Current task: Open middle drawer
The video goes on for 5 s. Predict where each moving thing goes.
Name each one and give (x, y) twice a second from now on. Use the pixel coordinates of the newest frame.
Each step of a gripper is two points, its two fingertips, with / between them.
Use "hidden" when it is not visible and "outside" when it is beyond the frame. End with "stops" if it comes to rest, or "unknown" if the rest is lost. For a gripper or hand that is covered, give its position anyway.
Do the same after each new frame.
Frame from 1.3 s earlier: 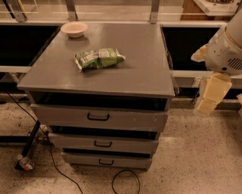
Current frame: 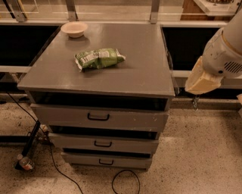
robot gripper: (186, 88)/(187, 91) (184, 101)/(185, 104) (183, 114)/(183, 117) (182, 127)/(182, 130) (182, 140)/(183, 144) (178, 142)/(179, 145) (165, 145)/(166, 149) (161, 144)/(162, 147) (150, 141)/(150, 143) (150, 146)/(151, 149) (150, 152)/(151, 155)

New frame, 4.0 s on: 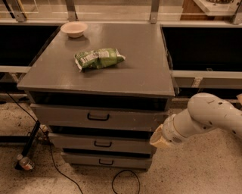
robot gripper: (150, 141)/(150, 143) (150, 146)/(151, 149) (150, 152)/(151, 155) (149, 152)/(150, 155) (147, 151)/(147, 153) (147, 151)/(147, 153) (145, 153)/(145, 155) (141, 154)/(141, 156) (137, 155)/(136, 158) (133, 156)/(133, 158) (132, 153)/(131, 155)

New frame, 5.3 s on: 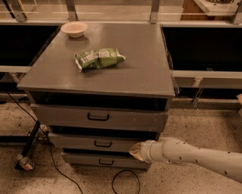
robot gripper: (130, 150)/(129, 152) (130, 149)/(129, 153) (131, 148)/(129, 153) (132, 145)/(129, 156) (137, 139)/(127, 164) (139, 133)/(125, 169) (135, 131)/(122, 166) (133, 134)/(121, 169) (132, 134)/(120, 168) stops

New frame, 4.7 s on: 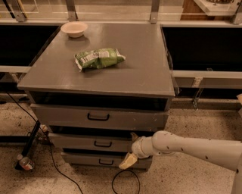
gray drawer with black handle: (103, 140) (103, 141) (103, 141) (103, 142) (103, 143) (102, 145) (102, 145) (102, 147) (101, 152) (100, 155) (100, 158)
robot gripper: (132, 133)/(120, 167) (130, 134)/(119, 170) (129, 136)/(119, 173) (129, 136)/(120, 174) (129, 139)/(121, 177) (129, 141)/(123, 179) (128, 142)/(123, 180) (129, 146)/(126, 187) (132, 154)/(134, 192) (136, 162)/(142, 192) (141, 170)/(149, 192)

